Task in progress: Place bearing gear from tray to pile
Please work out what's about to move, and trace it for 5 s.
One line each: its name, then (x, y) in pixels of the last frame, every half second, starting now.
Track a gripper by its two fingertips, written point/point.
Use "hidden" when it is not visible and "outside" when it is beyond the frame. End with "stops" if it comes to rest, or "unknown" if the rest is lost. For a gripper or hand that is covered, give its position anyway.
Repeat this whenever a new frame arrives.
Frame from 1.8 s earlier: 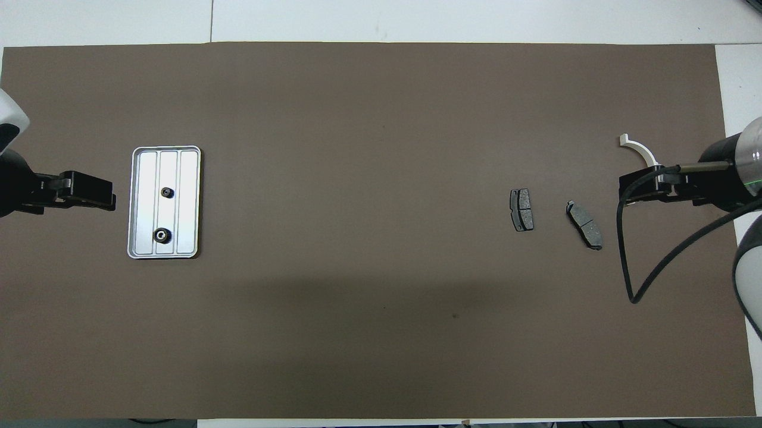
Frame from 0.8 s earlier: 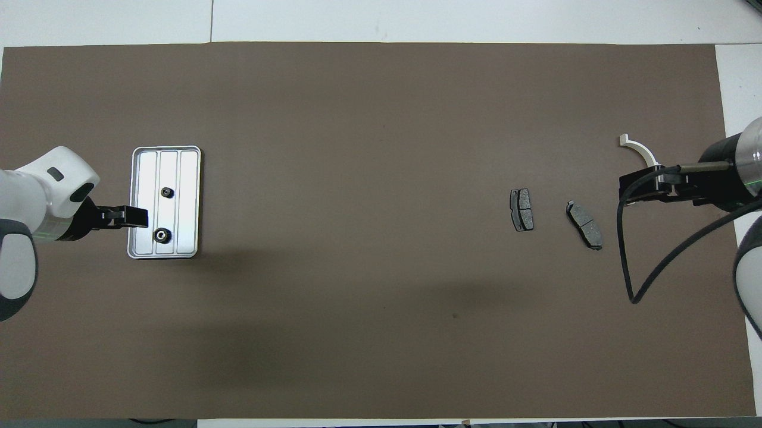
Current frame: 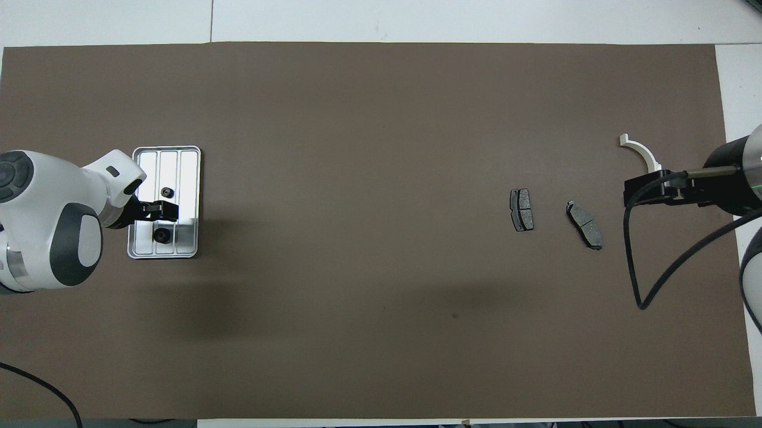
large black bearing gear: (162, 235) (162, 235) (162, 235) (162, 235) hidden hidden hidden hidden hidden hidden (379, 228)
robot's left gripper: (170, 215)/(131, 217) (173, 226)/(139, 227) (176, 232)/(141, 233) (171, 234)/(151, 236) (164, 215)/(148, 217) (282, 196)/(265, 202) (372, 227)/(357, 233) (382, 224)/(367, 229) (386, 226)/(371, 231) (390, 224)/(368, 232) (337, 187)/(292, 198)
robot's right gripper: (699, 198)/(630, 198) (670, 196)/(611, 194) (657, 188)/(604, 184) (659, 188)/(606, 184) (659, 188)/(606, 184) (659, 188)/(606, 184) (659, 188)/(606, 184) (661, 188)/(608, 183) (662, 188)/(609, 183) (659, 188)/(606, 184) (612, 192)/(559, 183)

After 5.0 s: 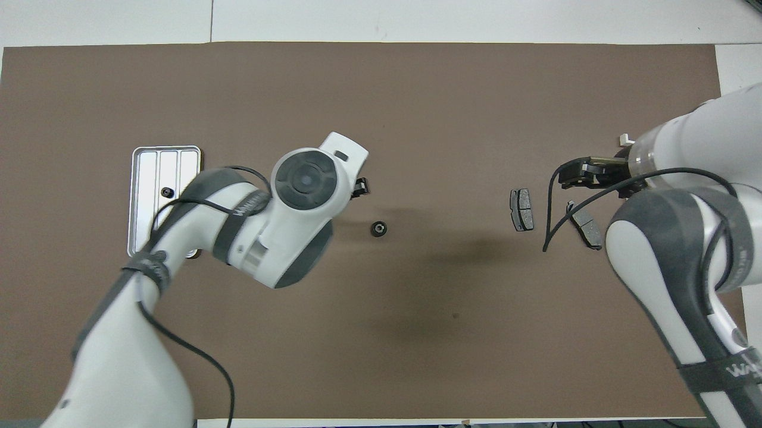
robot's left gripper: (342, 188)/(298, 199) (169, 165)/(118, 169) (174, 186)/(130, 188) (176, 193)/(133, 195) (184, 199)/(142, 201) (184, 196)/(143, 198) (184, 193)/(147, 195) (168, 192)/(154, 192) (157, 168)/(144, 169) (293, 174)/(280, 178) (381, 214)/(370, 219)
robot's right gripper: (615, 191)/(562, 183) (495, 211)/(448, 192) (422, 220)/(382, 197) (392, 232)/(357, 211) (394, 232)/(360, 211) (390, 230)/(363, 214) (383, 226)/(370, 218) (408, 210)/(395, 203) (557, 148)/(538, 146) (599, 134)/(583, 136) (580, 136)/(565, 138)

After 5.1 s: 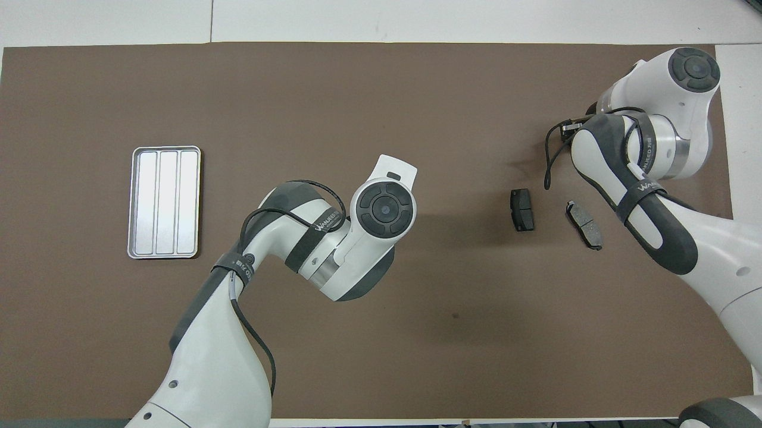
robot's left gripper: (379, 209)/(368, 214) (373, 210)/(363, 215) (356, 187)/(330, 198) (150, 132)/(91, 150) outside (36, 202)/outside (70, 205)/(3, 210) (81, 218)/(12, 220) stops
robot's right gripper: (580, 136)/(565, 137) (588, 133)/(561, 136) (613, 131)/(568, 136) (518, 168)/(471, 155) (424, 200)/(383, 179) (393, 216)/(360, 194) (388, 215)/(360, 197) (382, 221)/(354, 204) (374, 215)/(365, 210) (426, 184)/(416, 179) (533, 136)/(522, 136)

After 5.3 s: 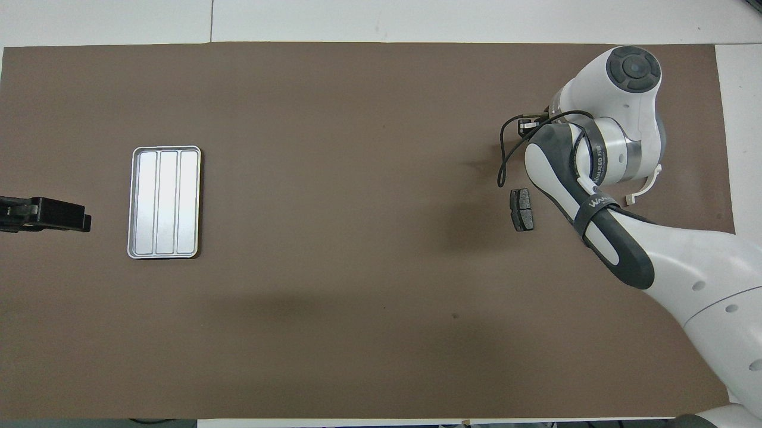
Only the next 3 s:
robot's right gripper: (541, 139)/(531, 139) (545, 140)/(526, 140) (562, 134)/(521, 134) (587, 124)/(541, 124) (690, 195)/(620, 194) (705, 241)/(631, 240) (700, 242)/(627, 241)

